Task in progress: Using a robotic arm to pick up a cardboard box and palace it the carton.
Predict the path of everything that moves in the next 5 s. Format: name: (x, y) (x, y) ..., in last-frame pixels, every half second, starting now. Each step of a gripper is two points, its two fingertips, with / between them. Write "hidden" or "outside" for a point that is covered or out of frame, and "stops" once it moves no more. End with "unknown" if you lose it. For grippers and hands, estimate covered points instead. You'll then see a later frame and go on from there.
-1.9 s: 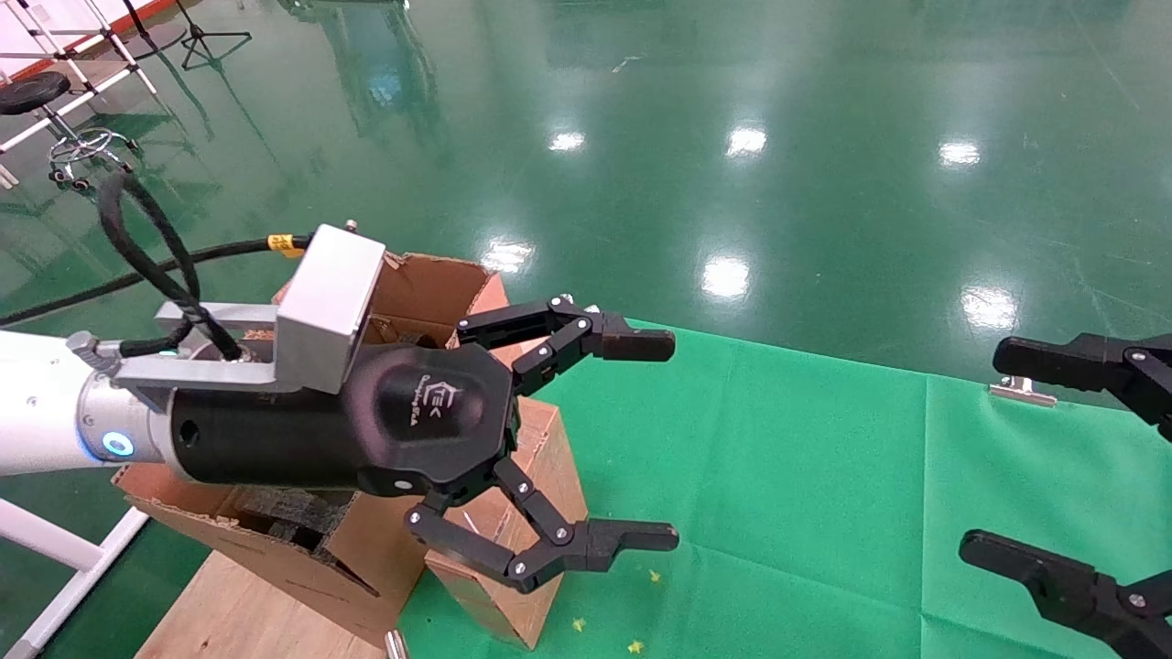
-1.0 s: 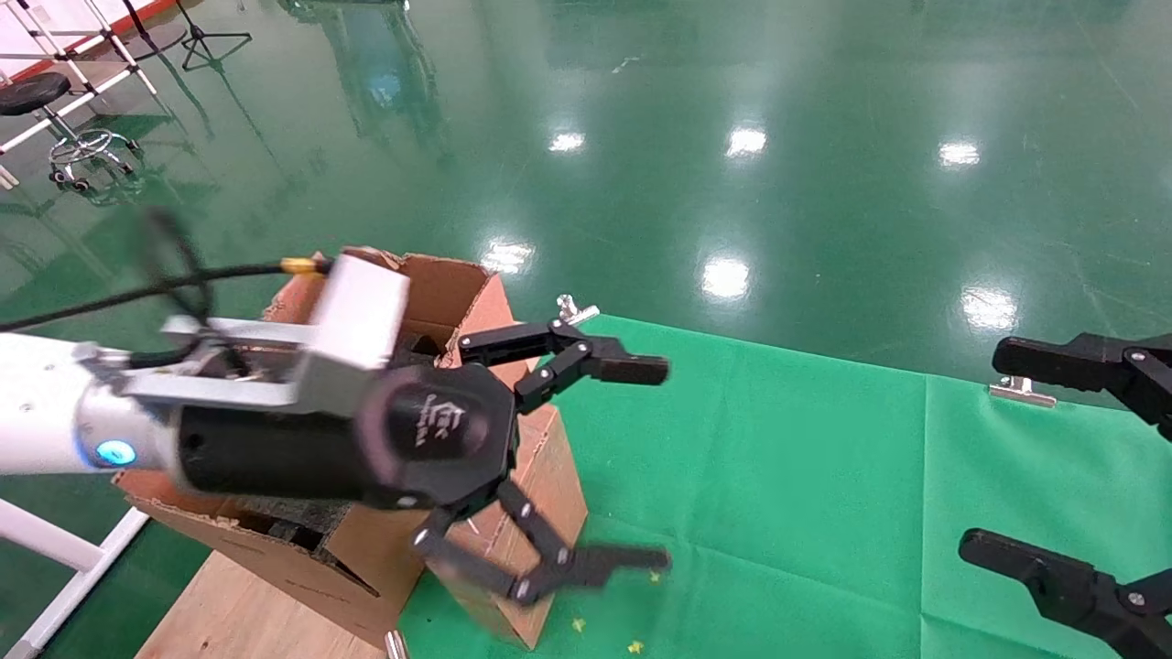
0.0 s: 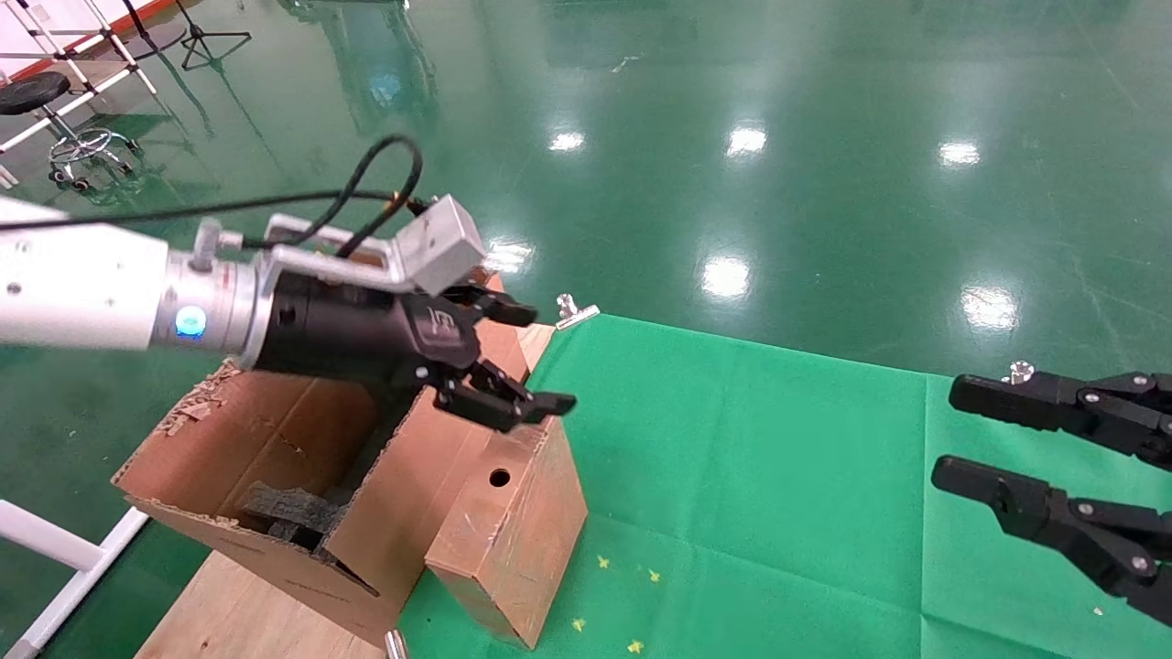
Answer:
small brown cardboard box: (509, 522) (509, 522) (509, 522) (509, 522) (511, 522) (509, 481) (507, 430) (436, 269) (336, 351) (280, 407) (285, 423)
robot's left gripper: (554, 419)/(533, 342) (527, 429)/(487, 379) (541, 481)/(502, 428) (542, 524)/(506, 465) (542, 523)/(507, 466) (542, 518)/(514, 472) (539, 474)/(524, 451) (422, 252)/(409, 239) (294, 283)/(279, 272) (277, 360)/(262, 351) (282, 396)/(268, 388)
robot's right gripper: (1118, 545)/(1138, 447) (1112, 505)/(1118, 476) (1113, 495)/(1115, 485) (1113, 495)/(1115, 485) (1113, 500)/(1117, 479) (1115, 534)/(1132, 454) (1139, 588)/(1168, 425) (1157, 614)/outside stops

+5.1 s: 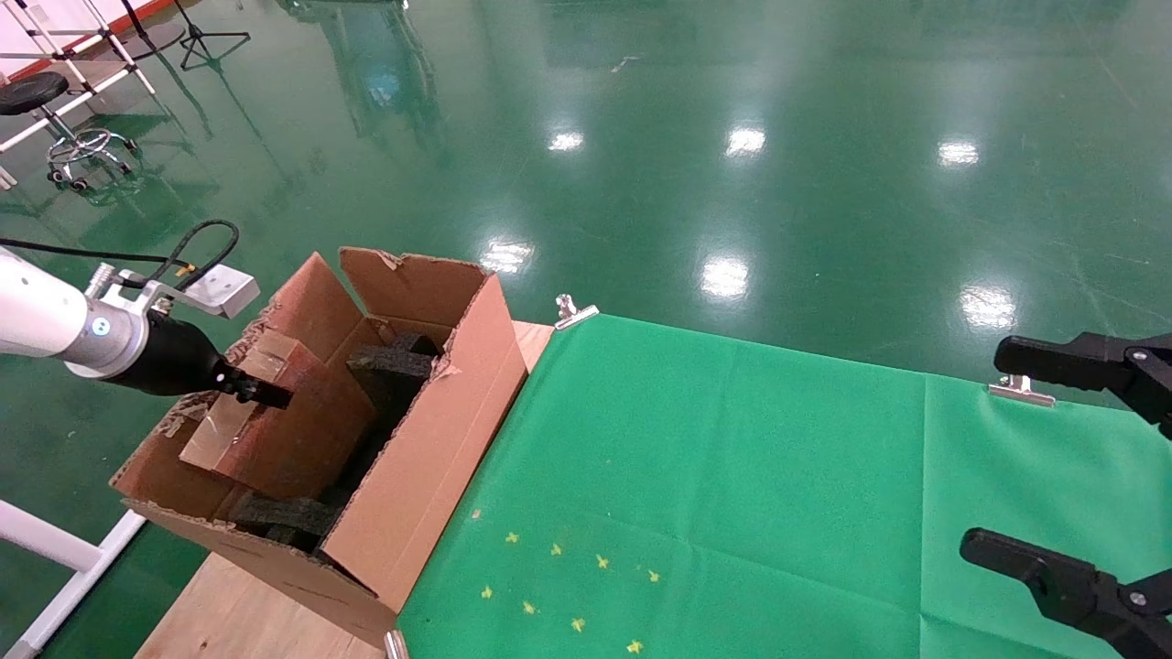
small brown cardboard box: (286, 427) (308, 417) (339, 455) (357, 478) stops
robot's left gripper: (281, 400)/(267, 392) (283, 404)/(261, 391) (314, 369)/(279, 346) (329, 332)/(289, 297) (406, 328)/(373, 285) (500, 345)/(476, 286) (580, 394)/(566, 308) (635, 501)/(637, 362) (644, 572)/(657, 395) (643, 556)/(653, 388) (643, 551)/(652, 385)

